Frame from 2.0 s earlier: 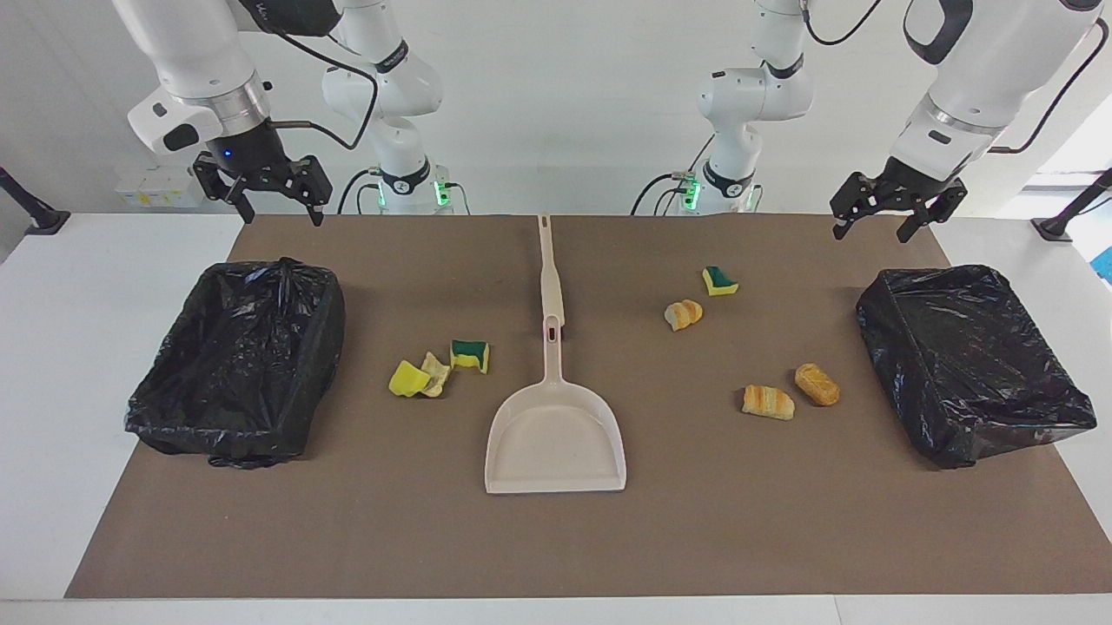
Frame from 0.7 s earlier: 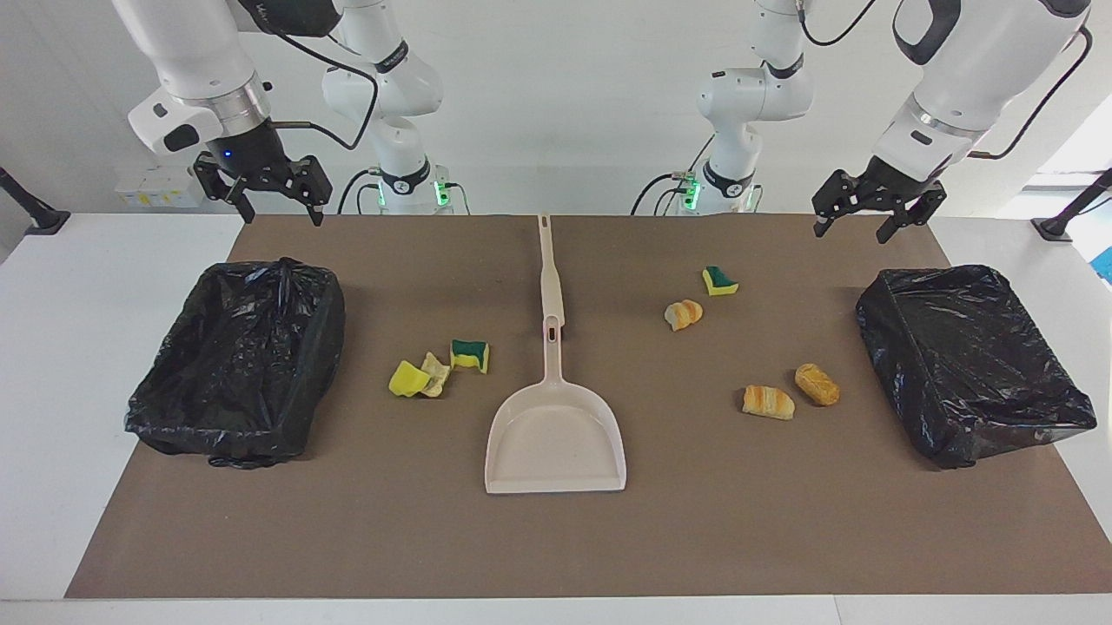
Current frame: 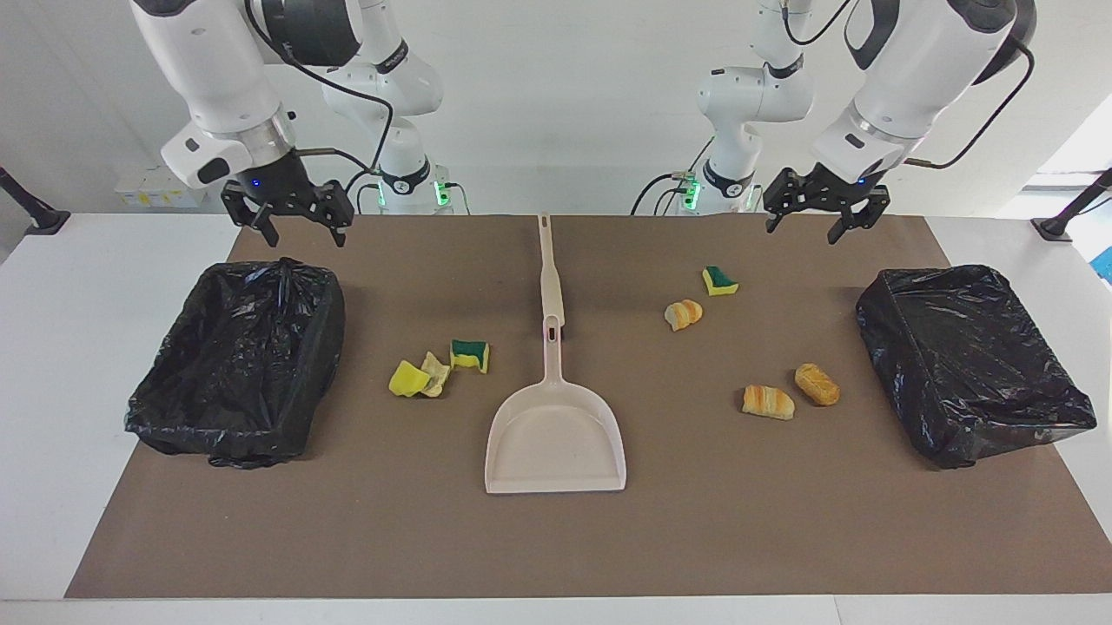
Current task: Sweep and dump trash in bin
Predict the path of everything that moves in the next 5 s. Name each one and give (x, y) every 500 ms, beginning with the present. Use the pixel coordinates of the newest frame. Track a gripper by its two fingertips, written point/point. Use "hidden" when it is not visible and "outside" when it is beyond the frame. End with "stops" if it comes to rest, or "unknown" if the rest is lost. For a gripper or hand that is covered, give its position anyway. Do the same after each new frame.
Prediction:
beige dustpan: (554, 431) (554, 431) (554, 431) (554, 431) (555, 431) (556, 432) (557, 439) (507, 435) (468, 404) (474, 376) (490, 368)
beige hand brush: (549, 273) (549, 273) (549, 273) (549, 273) (549, 273) (549, 273) (551, 279) (549, 284) (553, 282) (590, 288) (632, 299)
robot's left gripper: (684, 260)/(736, 269) (593, 274)/(638, 282) (546, 250)/(587, 259) (527, 249)/(567, 257) (528, 252)/(568, 260) (531, 254)/(565, 260) (537, 256)/(563, 261) (543, 258)/(558, 260) (549, 255)/(561, 256) (579, 255)/(592, 255) (649, 276)/(662, 273)
robot's right gripper: (405, 335)/(461, 338) (490, 356)/(540, 360) (521, 345)/(570, 343) (516, 346)/(560, 342) (524, 348)/(559, 344) (537, 349)/(553, 348) (514, 363)/(529, 357) (417, 363)/(431, 352) (370, 361)/(378, 346) (384, 353)/(390, 338) (424, 350)/(428, 336)

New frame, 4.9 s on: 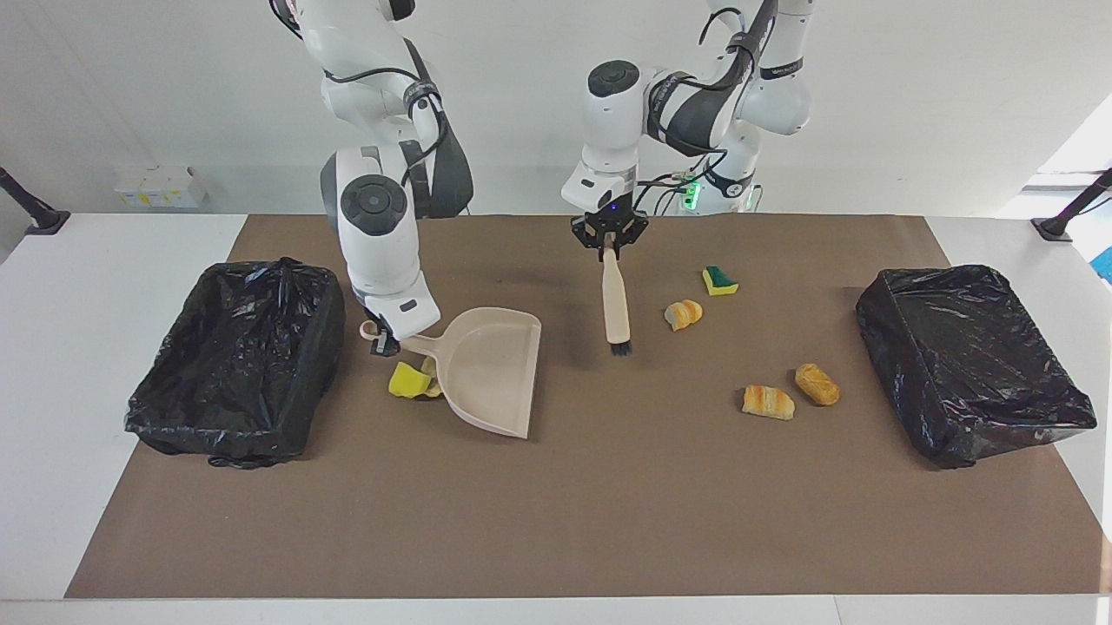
beige dustpan: (481, 368) (538, 366) (562, 363) (566, 363) (566, 363) (567, 363) (568, 363) (568, 363) (568, 357) (574, 342) (577, 338)
beige hand brush: (613, 293) (730, 329) (837, 348) (816, 363) (711, 359) (626, 333) (593, 308) (632, 282) (687, 253) (721, 236) (716, 251)
striped bread roll: (768, 401) (768, 401) (768, 401) (765, 402) (678, 408) (618, 404) (596, 382) (594, 380) (600, 372) (609, 356) (612, 351)
brown bread roll: (817, 384) (817, 384) (817, 384) (794, 382) (688, 365) (608, 348) (563, 342) (559, 342) (559, 340) (566, 328) (568, 324)
robot's left gripper: (635, 270)/(648, 268) (740, 307)/(753, 302) (825, 323)/(838, 319) (802, 333)/(815, 330) (708, 326)/(721, 326) (627, 306)/(639, 308) (584, 278)/(597, 281) (609, 249)/(621, 246) (650, 233)/(658, 225) (682, 220)/(689, 211) (682, 234)/(689, 226)
robot's right gripper: (415, 351)/(419, 336) (474, 339)/(478, 325) (489, 338)/(494, 325) (489, 338)/(494, 325) (490, 338)/(495, 325) (491, 337)/(496, 323) (491, 336)/(496, 323) (491, 336)/(496, 323) (492, 346)/(494, 332) (500, 334)/(501, 321) (506, 330)/(506, 317)

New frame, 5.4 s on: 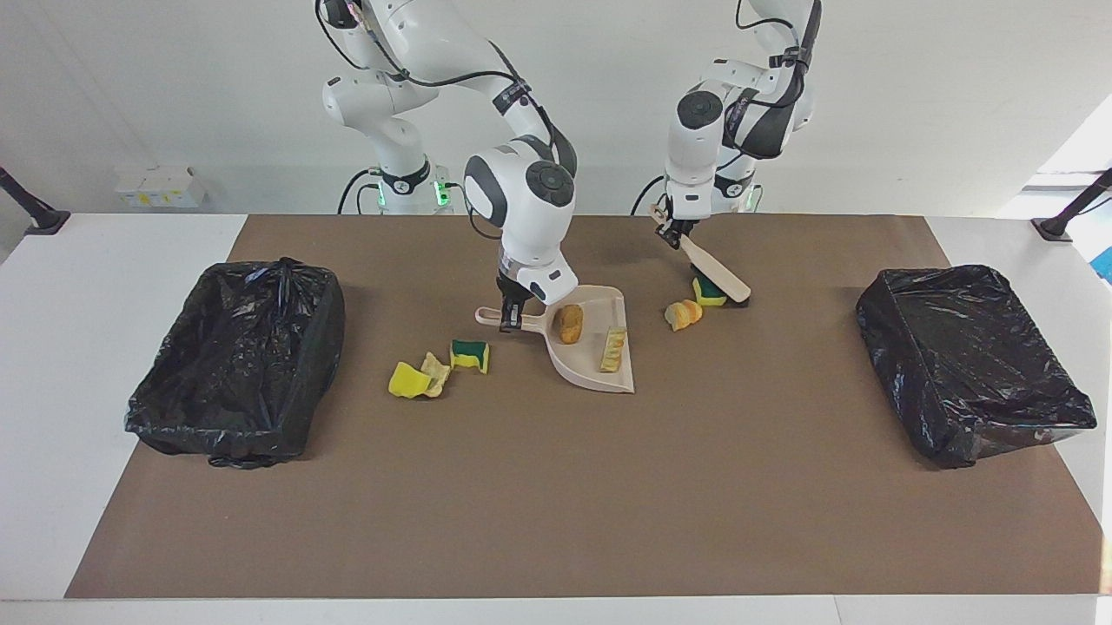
beige dustpan: (579, 337) (577, 337) (577, 337) (577, 337) (560, 352) (549, 349) stops
beige hand brush: (709, 264) (685, 287) (633, 306) (609, 310) (625, 294) (630, 302) (630, 315) (621, 315) (603, 308) stops
small croissant: (683, 314) (658, 322) (607, 321) (586, 321) (570, 334) (561, 330) stops
green and yellow sponge wedge: (709, 292) (685, 321) (633, 339) (601, 342) (614, 357) (614, 357) (609, 354) (601, 350) (586, 347) stops
striped bread roll: (613, 349) (610, 350) (610, 349) (583, 357) (552, 373) (543, 371) stops
brown bread roll: (570, 323) (567, 323) (566, 323) (561, 327) (540, 338) (530, 335) stops
robot's left gripper: (673, 249)/(680, 242) (647, 274)/(656, 268) (593, 286)/(604, 283) (586, 281)/(597, 279) (599, 261)/(611, 259) (603, 264)/(615, 262) (618, 286)/(630, 285) (602, 281)/(614, 281) (596, 279)/(608, 279) (574, 279)/(587, 277) (594, 261)/(606, 258)
robot's right gripper: (505, 330)/(506, 317) (503, 331)/(504, 318) (502, 331)/(503, 318) (502, 331)/(503, 318) (476, 338)/(480, 325) (470, 336)/(473, 323) stops

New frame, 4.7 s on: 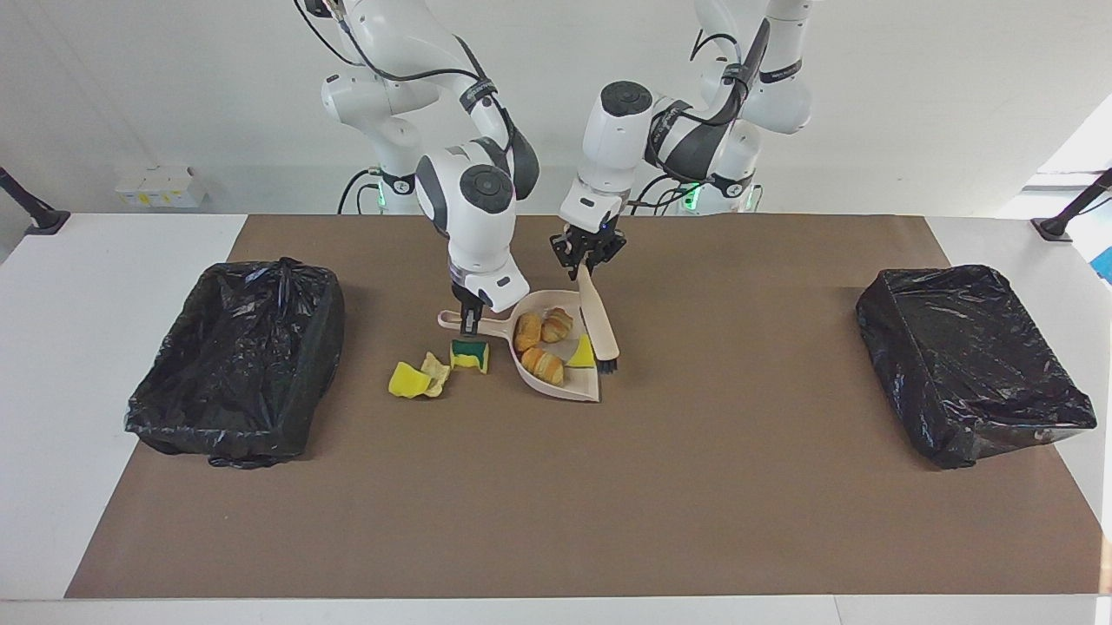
beige dustpan: (547, 342) (514, 345) (435, 351) (355, 348) (252, 323) (193, 305) (180, 307) (174, 317) (164, 312) (211, 333) (311, 365)
beige hand brush: (594, 311) (595, 302) (595, 283) (590, 269) (579, 268) (572, 266) stops
small croissant: (556, 325) (526, 327) (455, 332) (380, 327) (281, 303) (226, 288) (231, 292) (263, 308) (276, 314) hidden hidden
green and yellow sponge wedge: (582, 352) (548, 357) (466, 367) (383, 365) (280, 339) (231, 319) (247, 325) (255, 341) (252, 347) hidden hidden
striped bread roll: (544, 365) (506, 367) (417, 373) (329, 370) (226, 344) (176, 326) (192, 332) (249, 355) (276, 365) hidden hidden
brown bread roll: (528, 330) (495, 330) (417, 330) (337, 324) (237, 299) (178, 283) (189, 291) (238, 310) (259, 318) hidden hidden
robot's left gripper: (575, 276)/(587, 274) (606, 249)/(618, 246) (596, 254)/(608, 252) (570, 237)/(581, 236) (565, 239)/(576, 238) (550, 241)/(587, 238) (558, 245)/(598, 239) (609, 281)/(654, 278) (679, 324)/(728, 323) (778, 329)/(832, 331) (831, 304)/(888, 306)
robot's right gripper: (469, 334)/(471, 321) (455, 334)/(459, 321) (377, 320)/(387, 307) (254, 308)/(268, 295) (149, 282)/(165, 269) (80, 265)/(94, 251) (66, 280)/(74, 264) (58, 288)/(65, 271) (35, 255)/(47, 239) (112, 243)/(135, 235) (301, 275)/(322, 271)

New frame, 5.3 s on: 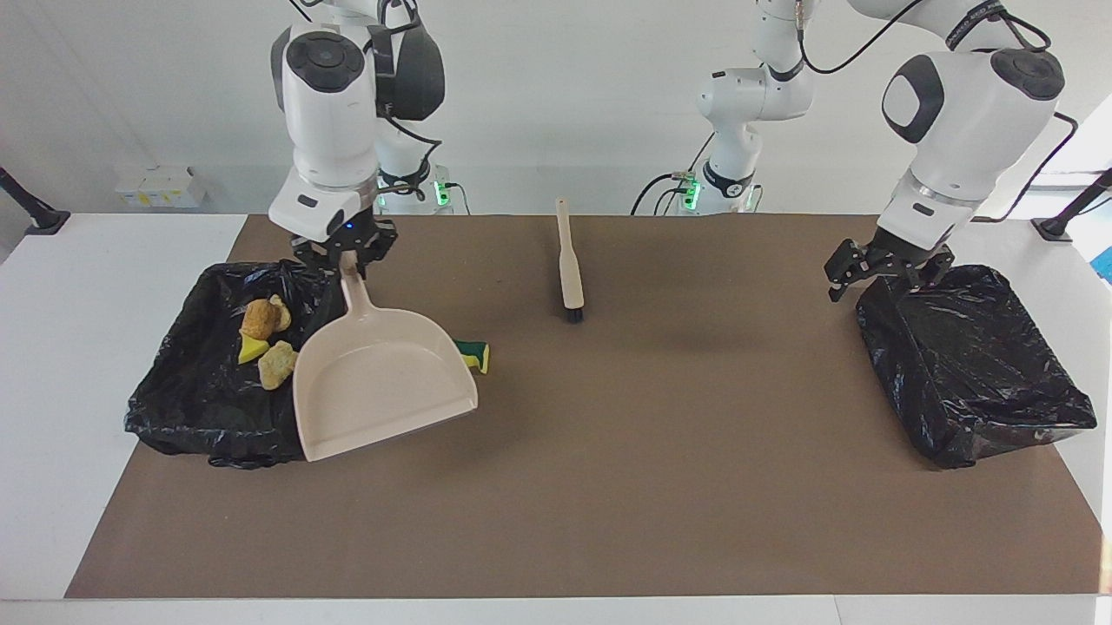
beige dustpan: (379, 375) (555, 423) (581, 436) (596, 437) stops
beige hand brush: (570, 266) (570, 266) hidden hidden (570, 266) (570, 266) (570, 266) (570, 266) (558, 263) (537, 258) (469, 257)
robot's left gripper: (840, 287)/(898, 289) (842, 246)/(900, 248) (830, 236)/(889, 239) (838, 235)/(896, 238) (836, 230)/(895, 233) (838, 229)/(896, 232) (836, 228)/(894, 231) (833, 227)/(892, 230) (802, 240)/(863, 247) (716, 295)/(773, 309) (623, 352)/(676, 361)
robot's right gripper: (401, 288)/(420, 285) (542, 334)/(559, 332) (575, 355)/(591, 353) (566, 346)/(599, 343) (501, 275)/(553, 266) (525, 219)/(570, 210) (548, 223)/(589, 216) (549, 228)/(584, 222) (558, 226)/(569, 224) (521, 213)/(533, 212) (439, 207)/(452, 207)

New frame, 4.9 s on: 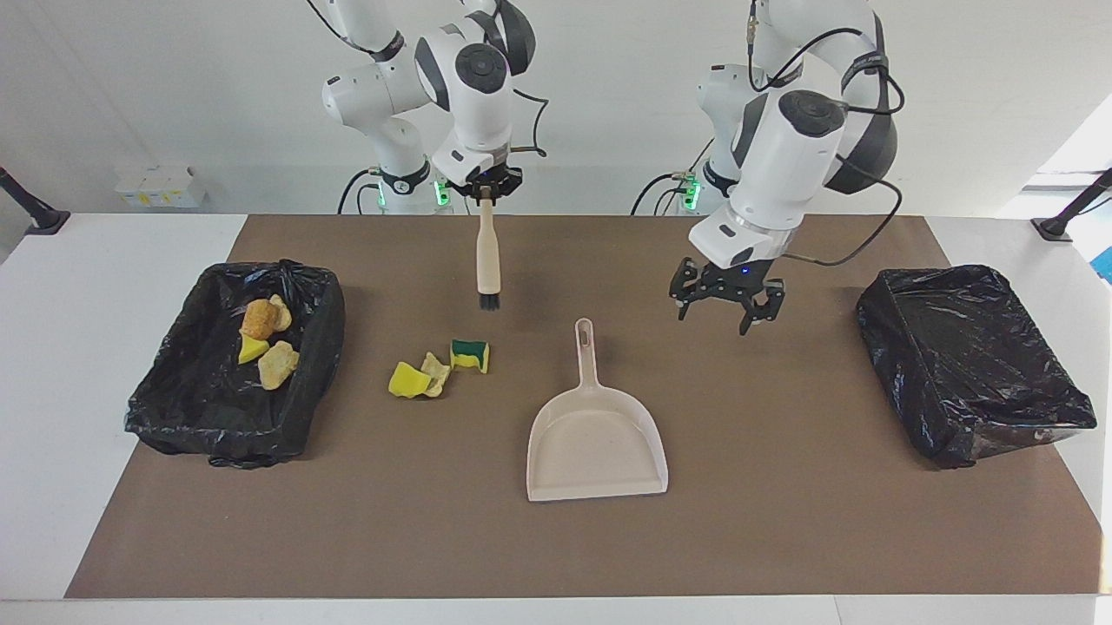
beige dustpan: (596, 437) (596, 437) (596, 437) (596, 437) (604, 437) (663, 413) (675, 396) (665, 370) (647, 352) (611, 352) (605, 356)
beige hand brush: (486, 245) (377, 320) (407, 350) (443, 342) (460, 335) (439, 317) (437, 312) (443, 311) (462, 309) (514, 304) (558, 300)
yellow sponge piece: (408, 379) (408, 379) (427, 375) (461, 367) (490, 361) (483, 360) (481, 359) (481, 359) (494, 358) (532, 353) (509, 392)
pale pastry piece: (434, 373) (434, 373) (446, 370) (482, 363) (509, 358) (509, 358) (509, 358) (509, 358) (520, 362) (554, 375) (556, 391)
green-topped yellow sponge: (469, 354) (469, 354) (474, 352) (504, 339) (525, 329) (526, 328) (526, 328) (526, 328) (529, 327) (538, 325) (565, 328)
robot's left gripper: (640, 342)/(694, 352) (576, 371)/(625, 373) (566, 362)/(613, 365) (580, 367)/(596, 367) (609, 361)/(625, 360) (661, 337)/(679, 337) (695, 305)/(712, 311) (717, 291)/(727, 304) (691, 305)/(696, 318) (668, 324)/(674, 336) (666, 328)/(672, 340)
robot's right gripper: (452, 203)/(465, 203) (362, 275)/(376, 275) (393, 302)/(406, 301) (449, 288)/(462, 287) (433, 275)/(447, 273) (416, 262)/(430, 261) (427, 262)/(440, 260) (432, 264)/(445, 262) (471, 262)/(483, 259) (514, 258)/(526, 255) (556, 250)/(568, 248)

